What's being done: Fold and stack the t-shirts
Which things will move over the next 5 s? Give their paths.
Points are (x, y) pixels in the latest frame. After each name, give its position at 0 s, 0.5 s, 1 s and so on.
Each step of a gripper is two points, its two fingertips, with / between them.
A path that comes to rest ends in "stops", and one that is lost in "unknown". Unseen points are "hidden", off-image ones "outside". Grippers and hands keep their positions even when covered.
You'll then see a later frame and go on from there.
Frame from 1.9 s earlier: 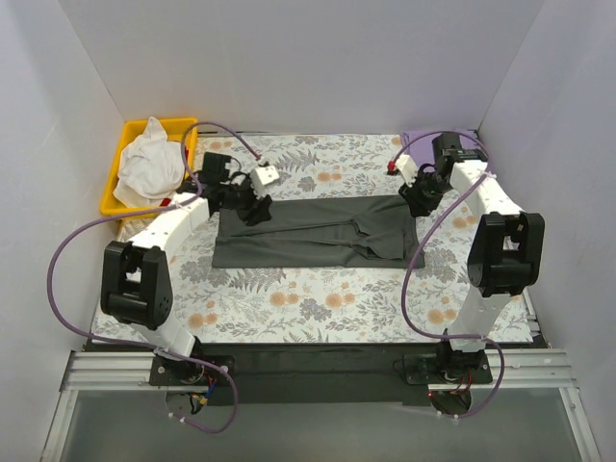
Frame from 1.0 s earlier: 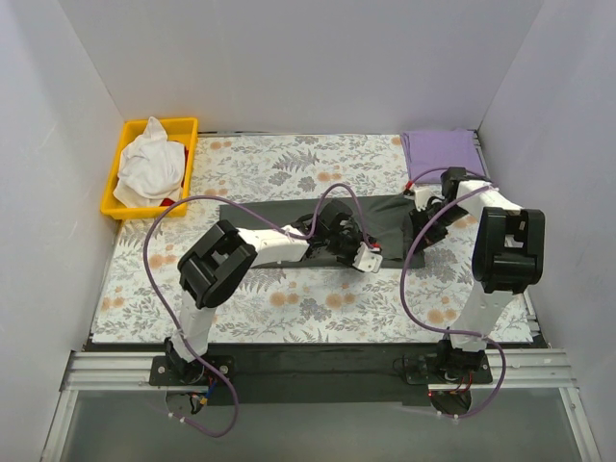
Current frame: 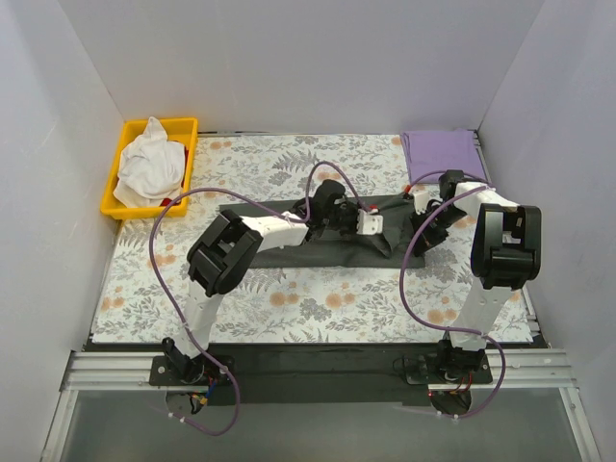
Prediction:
dark grey t-shirt: (319, 233) (319, 233) (319, 233) (319, 233) (319, 233) (319, 231) (318, 231) (312, 235) (297, 253) (291, 257) (297, 238)
robot's left gripper: (371, 221)/(371, 223) (350, 207)/(353, 215) (371, 226)/(372, 236) (372, 238)/(371, 248) (372, 223)/(372, 232) (359, 207)/(360, 214) (303, 182)/(310, 189) (254, 224)/(259, 229) (230, 258)/(234, 262) (239, 244)/(245, 247) (226, 228)/(233, 229)
robot's right gripper: (416, 254)/(416, 254) (417, 254)/(417, 254) (417, 253)/(417, 253) (417, 253)/(417, 253) (417, 253)/(417, 253) (417, 253)/(417, 253) (412, 236)/(412, 236) (399, 243)/(399, 243) (395, 240)/(395, 240) (382, 246)/(382, 246) (367, 192)/(367, 192)

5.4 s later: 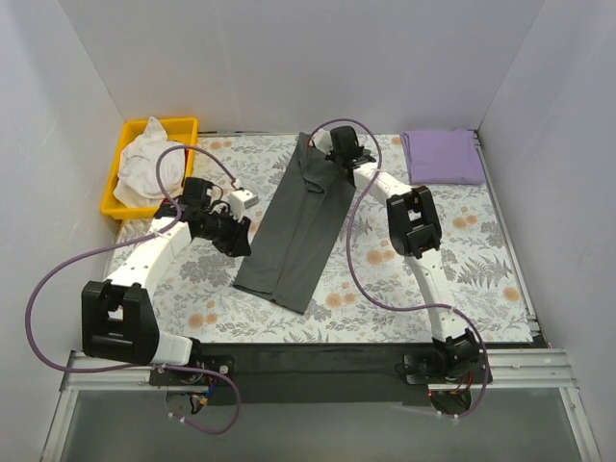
dark grey t-shirt: (302, 222) (302, 222) (319, 232) (337, 242) (338, 243) (338, 243) (338, 243) (338, 243) (338, 243) (333, 248) (329, 241)
robot's left gripper: (246, 248)/(251, 253) (288, 256)/(291, 262) (325, 274)/(328, 280) (325, 256)/(331, 272) (302, 318)/(300, 341) (319, 325)/(316, 342) (315, 330)/(313, 338) (317, 325)/(314, 340) (317, 328)/(315, 339) (309, 336)/(308, 338) (307, 308)/(307, 310)
robot's right gripper: (356, 150)/(356, 150) (379, 101)/(388, 93) (397, 167)/(410, 156) (395, 193)/(409, 178) (386, 313)/(378, 287) (386, 324)/(377, 305) (387, 327)/(376, 309) (393, 329)/(380, 311) (390, 331)/(383, 321) (378, 325)/(378, 325) (365, 295)/(365, 295)

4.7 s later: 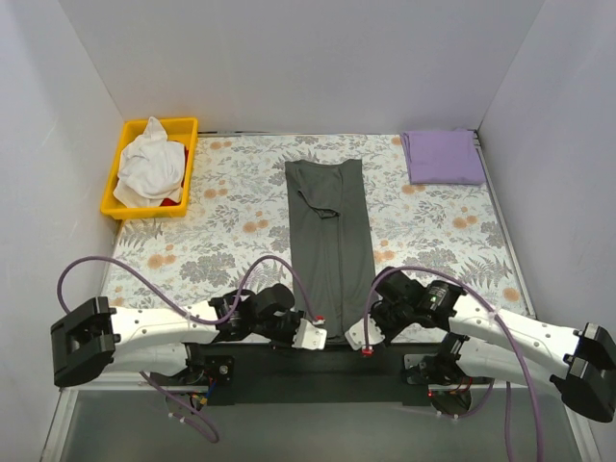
dark grey t-shirt: (330, 250) (328, 236) (329, 224) (328, 218) (328, 218) (328, 218) (328, 218) (328, 218) (327, 217) (324, 215) (326, 262)
robot's left gripper: (305, 338)/(305, 340) (306, 292)/(306, 294) (297, 228)/(297, 230) (296, 211)/(296, 213) (296, 209)/(297, 211) (290, 215)/(294, 226) (305, 252)/(308, 263) (303, 268)/(305, 278) (303, 263)/(304, 265) (298, 253)/(298, 255) (293, 243)/(294, 245)
robot's right gripper: (371, 324)/(371, 324) (367, 280)/(367, 280) (364, 233)/(364, 233) (360, 214)/(360, 214) (360, 214)/(360, 214) (374, 214)/(370, 194) (368, 268)/(363, 253) (367, 271)/(364, 262) (364, 252)/(364, 252) (368, 244)/(368, 244) (366, 247)/(366, 247)

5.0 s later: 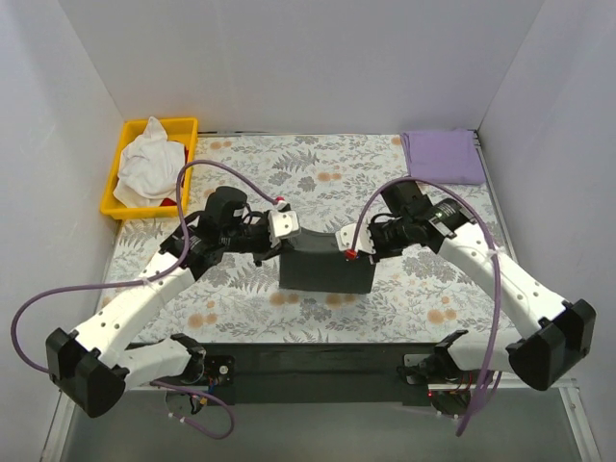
dark grey t-shirt: (326, 262) (323, 252) (322, 250) (321, 249) (321, 249) (321, 249) (323, 249) (325, 249) (331, 233) (363, 187) (399, 166)
robot's left gripper: (293, 247)/(294, 249) (288, 213)/(288, 215) (286, 217)/(288, 220) (294, 205)/(306, 220) (348, 266)/(349, 285) (360, 273)/(359, 277) (366, 271)/(366, 273) (367, 271)/(367, 273) (358, 263)/(360, 271) (334, 253)/(339, 265) (321, 260)/(334, 288)
robot's right gripper: (367, 250)/(367, 250) (360, 217)/(360, 217) (356, 219)/(354, 212) (358, 218)/(365, 199) (377, 241)/(390, 245) (373, 250)/(387, 263) (361, 249)/(373, 265) (349, 245)/(356, 255) (353, 224)/(353, 224) (389, 172)/(389, 172) (417, 146)/(417, 146)

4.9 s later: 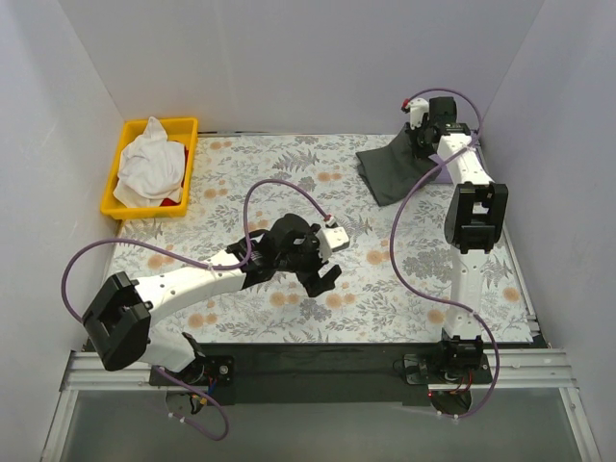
dark grey t-shirt: (398, 168) (406, 155) (426, 140) (436, 150) (443, 156) stops
robot's right gripper: (414, 154)/(414, 154) (424, 135)/(424, 135) (437, 116)/(437, 116) (455, 120)/(455, 120) (462, 144)/(470, 140) (468, 149)/(492, 142) (481, 153)/(506, 152) (466, 130)/(474, 127) (446, 165)/(450, 162) (455, 162)/(460, 159) (448, 162)/(454, 159)

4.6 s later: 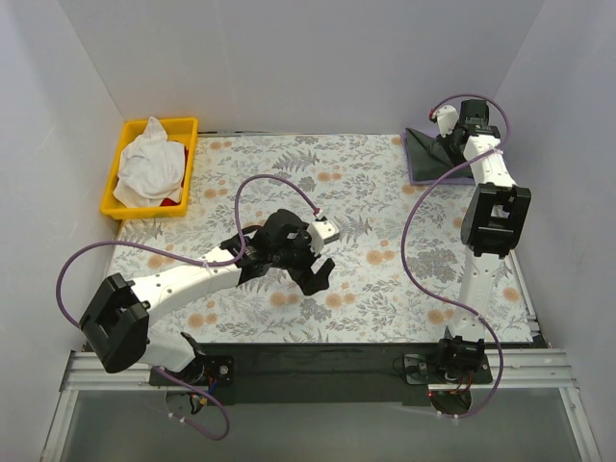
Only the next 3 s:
robot's left gripper: (314, 261)/(329, 286) (313, 262)/(328, 287) (313, 262)/(328, 286) (313, 262)/(328, 286) (311, 261)/(327, 285) (308, 259)/(325, 282) (279, 220)/(303, 230)
robot's right gripper: (455, 162)/(460, 159) (448, 162)/(454, 159) (450, 169)/(455, 165) (459, 158)/(459, 158) (473, 119)/(473, 119) (465, 127)/(481, 117) (488, 69)/(529, 54)

